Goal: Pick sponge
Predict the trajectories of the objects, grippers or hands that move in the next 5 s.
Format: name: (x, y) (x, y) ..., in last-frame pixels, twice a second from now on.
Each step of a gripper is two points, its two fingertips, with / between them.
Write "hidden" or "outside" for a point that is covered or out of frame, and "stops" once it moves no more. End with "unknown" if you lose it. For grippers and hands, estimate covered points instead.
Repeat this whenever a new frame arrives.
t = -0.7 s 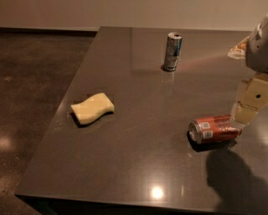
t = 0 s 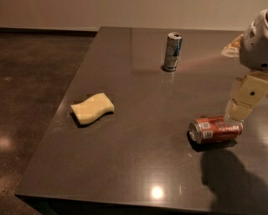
yellow sponge: (93, 109) (93, 109) (93, 109) (93, 109) (93, 109) (93, 109) (93, 109) (91, 111) (93, 108) (95, 101) (95, 89)
robot gripper: (230, 123)/(223, 53) (199, 124)/(191, 59) (167, 125)/(159, 65) (140, 126)/(132, 73) (126, 128)/(120, 81) (114, 130)/(110, 87) (108, 131)/(105, 89) (106, 120)/(105, 97) (108, 112)/(108, 94) (112, 103)/(111, 86) (116, 91)/(114, 74)

